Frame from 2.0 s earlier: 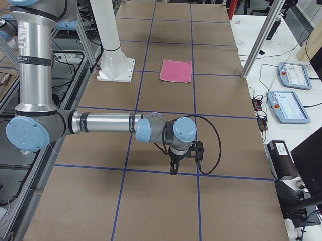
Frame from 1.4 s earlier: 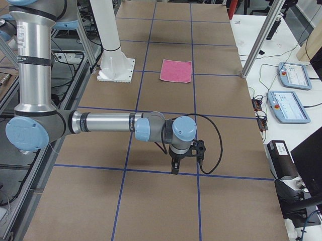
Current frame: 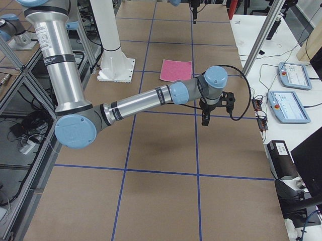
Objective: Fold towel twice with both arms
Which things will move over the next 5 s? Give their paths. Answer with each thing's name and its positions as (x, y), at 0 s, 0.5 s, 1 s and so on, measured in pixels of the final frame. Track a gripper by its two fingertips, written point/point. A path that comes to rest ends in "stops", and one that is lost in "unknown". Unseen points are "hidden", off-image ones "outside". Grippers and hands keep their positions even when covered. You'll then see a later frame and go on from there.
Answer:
robot's left gripper: (194, 17)/(194, 21) (184, 34)/(187, 36) (172, 45)/(175, 48) (165, 51)/(168, 54) (165, 55)/(167, 58) (165, 56)/(167, 59) (165, 57)/(167, 59) (165, 57)/(167, 59) (165, 57)/(166, 59) stops
robot's right gripper: (205, 107)/(204, 122) (199, 101)/(197, 116) (188, 88)/(184, 101) (180, 81)/(177, 94) (176, 78)/(173, 91) stops

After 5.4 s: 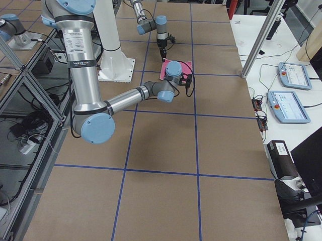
robot's left gripper: (163, 59)/(163, 59) (163, 59)/(163, 59) (163, 59)/(163, 59) (163, 59)/(163, 59) (163, 59)/(163, 59) (163, 59)/(163, 59) (163, 59)/(163, 59) (163, 59)/(163, 59) (164, 58)/(164, 58) (163, 56)/(163, 56) (167, 53)/(167, 53)
robot's right gripper: (175, 77)/(173, 90) (173, 74)/(170, 86) (171, 68)/(167, 79) (168, 66)/(165, 75) (165, 71)/(162, 78) (163, 72)/(161, 79) (163, 75)/(161, 80) (162, 77)/(162, 77) (163, 74)/(163, 74) (164, 69)/(164, 70) (167, 68)/(167, 69)

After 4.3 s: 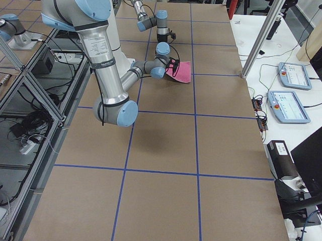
robot's left gripper: (163, 56)/(163, 56) (165, 54)/(165, 54) (171, 53)/(171, 53) (178, 53)/(178, 53) (180, 53)/(180, 53) (180, 53)/(180, 53) (182, 55)/(182, 55) (182, 56)/(182, 56) stops
robot's right gripper: (164, 71)/(164, 71) (166, 68)/(165, 68) (168, 70)/(168, 70) (172, 73)/(172, 73) (175, 72)/(175, 72) (180, 73)/(180, 73) (184, 77)/(184, 77) stops

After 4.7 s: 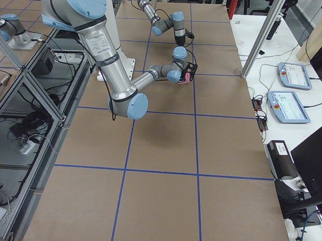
robot's left gripper: (183, 57)/(183, 57) (183, 56)/(185, 57) (182, 54)/(187, 57) (182, 57)/(187, 60) (184, 60)/(189, 63) stops
robot's right gripper: (184, 77)/(184, 77) (186, 73)/(183, 79) (191, 70)/(186, 80) (196, 72)/(191, 83) stops

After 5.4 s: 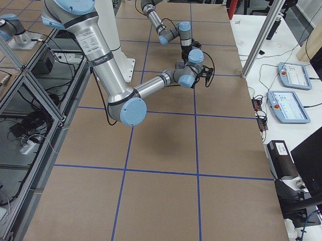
robot's left gripper: (186, 63)/(191, 66) (187, 64)/(193, 67) (186, 67)/(192, 70) (185, 70)/(191, 73) (186, 71)/(192, 74) (188, 72)/(193, 75) (190, 74)/(195, 76) (195, 70)/(200, 72) (204, 59)/(210, 60) (206, 47)/(212, 50) (206, 45)/(212, 47)
robot's right gripper: (198, 74)/(193, 85) (199, 75)/(194, 86) (200, 76)/(195, 88) (200, 77)/(196, 88) (200, 78)/(196, 90) (200, 79)/(196, 90) (201, 78)/(197, 90) (201, 77)/(196, 89) (196, 74)/(191, 86) (187, 71)/(183, 82) (185, 73)/(182, 82)

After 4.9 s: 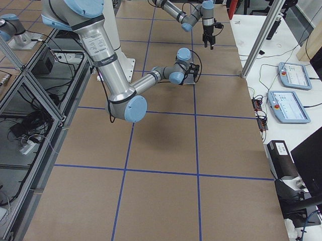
pink and grey towel: (186, 73) (186, 73) (186, 73) (186, 73) (186, 73) (185, 74) (182, 75) (179, 77) (172, 76) (164, 74) (163, 74)
robot's right gripper: (185, 72)/(182, 82) (184, 74)/(181, 82) (182, 76)/(180, 83) (181, 77)/(179, 84) (180, 80)/(179, 82) (183, 80)/(183, 80) (183, 83)/(183, 83) (171, 75)/(171, 75) (156, 64)/(156, 64) (152, 60)/(152, 60) (156, 56)/(154, 61)

